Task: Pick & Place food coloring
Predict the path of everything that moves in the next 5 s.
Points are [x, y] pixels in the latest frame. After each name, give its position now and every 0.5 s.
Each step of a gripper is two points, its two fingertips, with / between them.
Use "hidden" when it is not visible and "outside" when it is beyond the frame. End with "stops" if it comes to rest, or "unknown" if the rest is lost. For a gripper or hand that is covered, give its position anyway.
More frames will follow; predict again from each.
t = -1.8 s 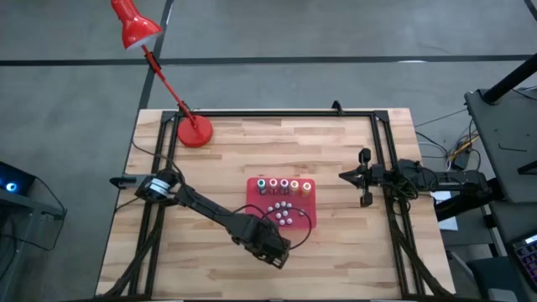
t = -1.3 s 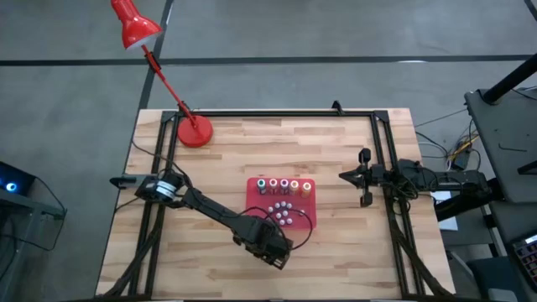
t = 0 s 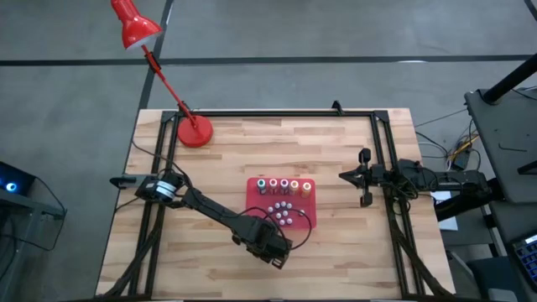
robot's left gripper: [265, 255]/[269, 258] [263, 257]/[265, 259] [259, 248]/[261, 250] [264, 227]/[266, 230] [259, 213]/[260, 215] [259, 214]/[260, 217] [261, 209]/[262, 211] [262, 205]/[264, 207] stops

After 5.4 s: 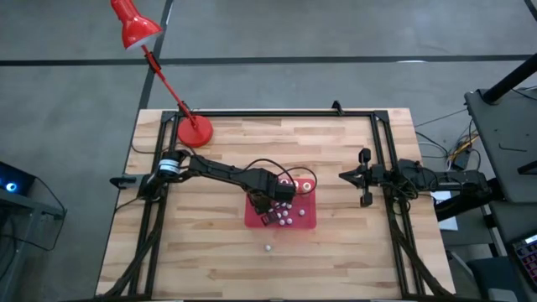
robot's left gripper: [262, 204]/[263, 207] [260, 203]/[264, 209] [262, 202]/[265, 209] [266, 216]/[270, 222] [268, 233]/[275, 237] [269, 242]/[276, 246] [268, 247]/[275, 251] [268, 247]/[274, 252] [269, 248]/[273, 251] [270, 248]/[272, 249] [261, 233]/[263, 235]

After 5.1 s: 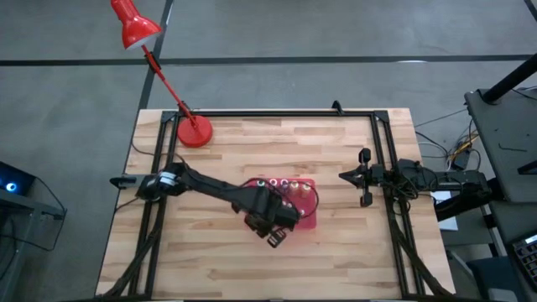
robot's left gripper: [259, 228]/[261, 230] [260, 214]/[262, 216] [260, 216]/[262, 218] [261, 218]/[263, 219] [264, 219]/[266, 221] [264, 219]/[267, 221] [264, 219]/[269, 223] [261, 219]/[266, 224] [261, 218]/[267, 224] [265, 217]/[267, 221] [272, 215]/[272, 215]

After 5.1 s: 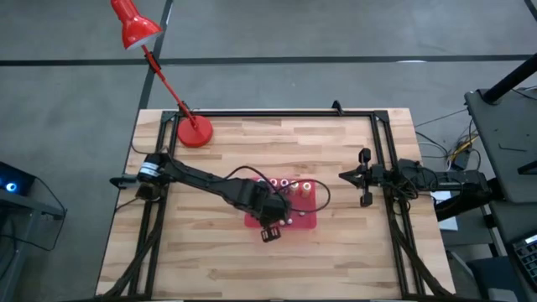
robot's left gripper: [275, 215]/[275, 215] [276, 210]/[276, 210] [248, 203]/[248, 203] [233, 194]/[233, 194] [233, 191]/[233, 191] [232, 185]/[232, 185] [229, 183]/[229, 183] [223, 181]/[223, 181] [212, 184]/[212, 184] [202, 183]/[202, 183] [193, 191]/[193, 191]

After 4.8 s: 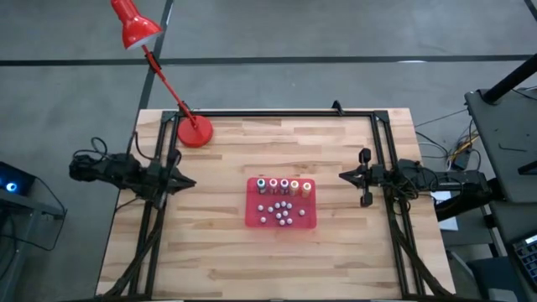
robot's left gripper: [197, 183]/[197, 183] [194, 204]/[194, 204] [201, 202]/[201, 202] [206, 189]/[206, 189] stops

